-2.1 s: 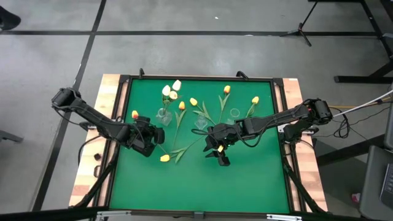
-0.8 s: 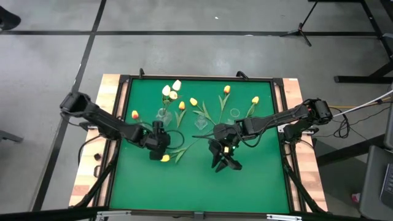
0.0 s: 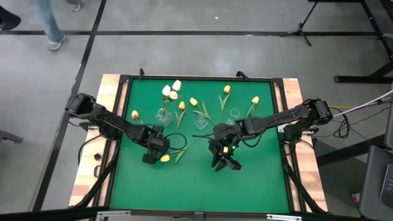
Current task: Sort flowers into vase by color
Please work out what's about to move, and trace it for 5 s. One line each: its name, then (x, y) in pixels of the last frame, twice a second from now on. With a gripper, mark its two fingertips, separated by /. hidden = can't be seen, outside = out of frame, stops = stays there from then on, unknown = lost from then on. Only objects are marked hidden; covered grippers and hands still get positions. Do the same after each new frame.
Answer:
yellow tulip with red blush: (147, 129) (146, 130) (149, 136) hidden hidden (196, 150) (199, 149) (203, 150) (200, 151) stops
robot's left gripper: (160, 143)/(159, 150) (161, 147)/(161, 148) (165, 146)/(165, 146) (181, 149)/(181, 149) (190, 147)/(190, 147) (199, 146)/(199, 146) (201, 144)/(201, 144) stops
robot's right gripper: (215, 172)/(212, 168) (215, 172)/(212, 168) (218, 174)/(215, 170) (237, 171)/(231, 167) (237, 157)/(234, 151) (236, 157)/(233, 151) (225, 164)/(222, 159) (212, 156)/(211, 150) (208, 155)/(206, 144) (201, 151)/(200, 141) (201, 147)/(201, 146)

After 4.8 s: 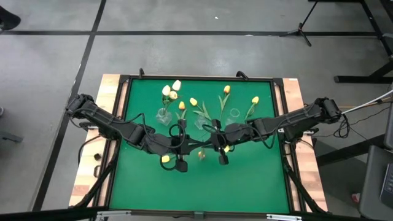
yellow tulip with red blush: (201, 153) (198, 151) (194, 148) (188, 134) (182, 116) (183, 113) (184, 109) (184, 108) (183, 106) (183, 103) (185, 98)
robot's left gripper: (203, 144)/(203, 144) (201, 135)/(201, 135) (177, 142)/(177, 142) (167, 145)/(167, 145) (163, 131)/(163, 131) (169, 122)/(169, 122) (190, 125)/(190, 125) (197, 113)/(193, 117) (198, 114)/(195, 118) (196, 109)/(193, 112) (197, 108)/(194, 111)
robot's right gripper: (201, 147)/(201, 146) (201, 145)/(201, 144) (199, 143)/(199, 143) (195, 135)/(195, 135) (202, 119)/(202, 119) (210, 120)/(210, 120) (213, 123)/(213, 123) (210, 125)/(210, 125) (212, 117)/(212, 117) (199, 120)/(199, 120) (201, 115)/(201, 115)

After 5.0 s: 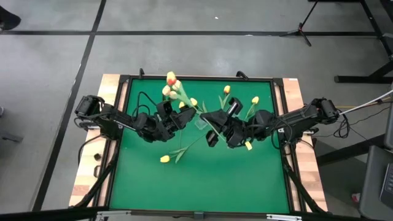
yellow tulip with red blush: (185, 98) (185, 99) (181, 94) (177, 88) (176, 85) (181, 91) (187, 98) (191, 100) (195, 100) (196, 104) (197, 107)
robot's left gripper: (197, 108)/(194, 111) (197, 107)/(194, 109) (195, 106)/(195, 106) (193, 103)/(193, 103) (193, 99)/(193, 99) (189, 101)/(189, 102) (199, 108)/(199, 108) (197, 102)/(197, 102) (199, 105)/(199, 105) (199, 105)/(199, 105) (201, 108)/(202, 109)
robot's right gripper: (201, 115)/(201, 115) (200, 118)/(200, 118) (199, 119)/(199, 118) (199, 110)/(204, 102) (219, 101)/(224, 94) (247, 80)/(256, 72) (265, 69)/(277, 62) (261, 72)/(272, 65) (258, 75)/(269, 68) (259, 75)/(269, 68) (254, 78)/(264, 71)

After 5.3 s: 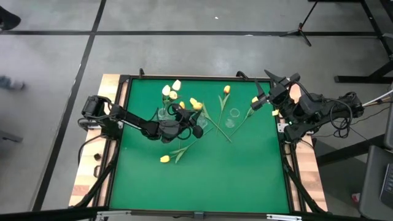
yellow tulip with red blush: (197, 109) (192, 113) (190, 111) (190, 113) (191, 115) (190, 114) (190, 112) (191, 110) (192, 109) stops
robot's left gripper: (200, 108)/(202, 110) (196, 107)/(200, 110) (194, 107)/(198, 110) (196, 108)/(200, 112) (195, 110)/(199, 113) (195, 107)/(199, 110) (197, 108)/(200, 111) (201, 107)/(206, 112) (200, 100)/(206, 106) (198, 95)/(205, 100) (200, 98)/(206, 105)
robot's right gripper: (254, 78)/(264, 71) (253, 79)/(263, 72) (251, 82)/(261, 74) (251, 83)/(260, 75) (242, 95)/(249, 86) (212, 120)/(216, 112) (208, 124)/(211, 115) (206, 126)/(208, 117) (202, 124)/(203, 116) stops

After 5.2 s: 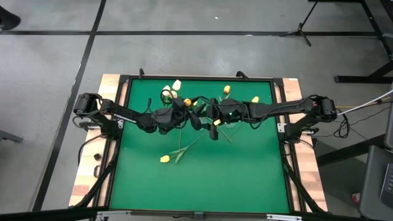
yellow tulip with red blush: (192, 107) (192, 109) (192, 112) (194, 113) (195, 114) (197, 115) (198, 111) (200, 107) (200, 99) (202, 94) (203, 92)
yellow tulip: (206, 114) (206, 114) (206, 114) (205, 110) (204, 106) (203, 103) stops
small square glass vase: (201, 123) (201, 123) (201, 121) (201, 117) (201, 113) (201, 109) stops
robot's left gripper: (200, 98)/(206, 104) (199, 97)/(205, 103) (196, 101)/(203, 108) (197, 110)/(203, 118) (194, 113)/(200, 121) (194, 114)/(200, 122) (193, 113)/(199, 120) (192, 109)/(199, 116) (192, 113)/(198, 120) (193, 116)/(198, 124) (193, 117)/(199, 125)
robot's right gripper: (196, 125)/(197, 117) (191, 125)/(192, 117) (192, 124)/(193, 116) (192, 118)/(195, 110) (192, 116)/(195, 108) (191, 113)/(195, 105) (194, 113)/(199, 106) (197, 105)/(202, 99) (199, 95)/(206, 90) stops

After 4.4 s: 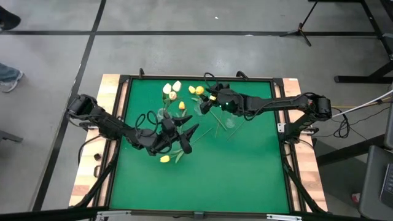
yellow tulip with red blush: (201, 95) (203, 93) (205, 91) (204, 101) (206, 106) stops
robot's left gripper: (193, 116)/(198, 124) (193, 117)/(199, 125) (193, 119)/(199, 126) (193, 119)/(199, 127) (193, 119)/(199, 127) (186, 124)/(192, 132) (181, 126)/(187, 134) stops
robot's right gripper: (199, 94)/(205, 89) (200, 94)/(206, 89) (199, 93)/(205, 89) (200, 103)/(205, 97) (207, 102)/(211, 96) (216, 106)/(220, 99) (216, 99)/(221, 93) (225, 94)/(231, 91) (223, 97)/(230, 95) (222, 99)/(228, 98) (225, 98)/(226, 98)

